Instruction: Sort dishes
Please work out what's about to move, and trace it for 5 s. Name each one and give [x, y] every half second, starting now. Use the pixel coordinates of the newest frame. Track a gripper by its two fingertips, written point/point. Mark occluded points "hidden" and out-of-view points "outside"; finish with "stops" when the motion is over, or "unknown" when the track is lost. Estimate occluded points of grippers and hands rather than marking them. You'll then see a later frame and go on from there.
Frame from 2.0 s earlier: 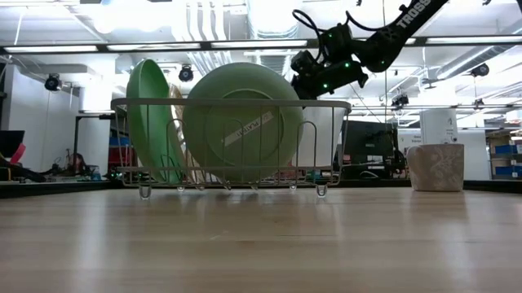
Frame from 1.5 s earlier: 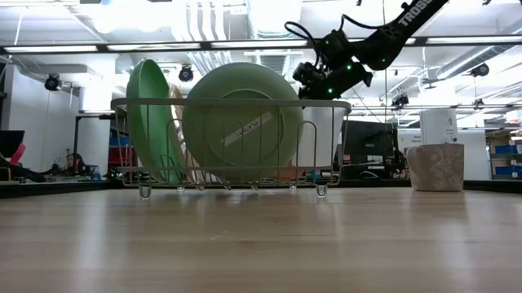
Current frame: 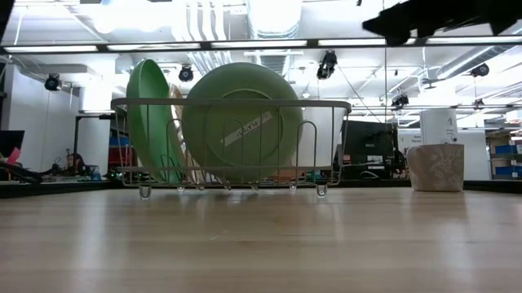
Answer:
left gripper: outside outside outside outside [158, 28]/[158, 32] [157, 31]/[157, 34] [154, 47]/[154, 50] [145, 56]/[144, 59] [153, 89]/[150, 93] [153, 98]/[151, 102] [152, 105]/[150, 108]
right gripper: [362, 24]/[364, 27] [378, 28]/[379, 32] [394, 32]/[395, 36] [402, 32]/[403, 36] [408, 29]/[409, 33] [434, 11]/[434, 16] [436, 33]/[436, 37] [437, 39]/[436, 44] [435, 41]/[434, 46] [435, 41]/[434, 46] [430, 44]/[429, 49]

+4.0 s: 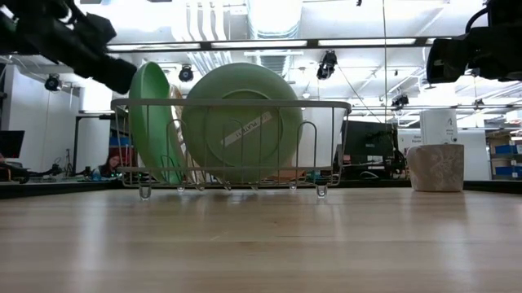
left gripper: [153, 89]/[150, 93] [153, 98]/[151, 102] [152, 105]/[150, 108] stops
right gripper: [435, 41]/[434, 46] [435, 41]/[434, 46] [430, 44]/[429, 49] [427, 46]/[427, 51] [428, 46]/[428, 51] [434, 43]/[434, 48] [445, 20]/[443, 24] [443, 23]/[441, 27] [443, 34]/[441, 38] stops

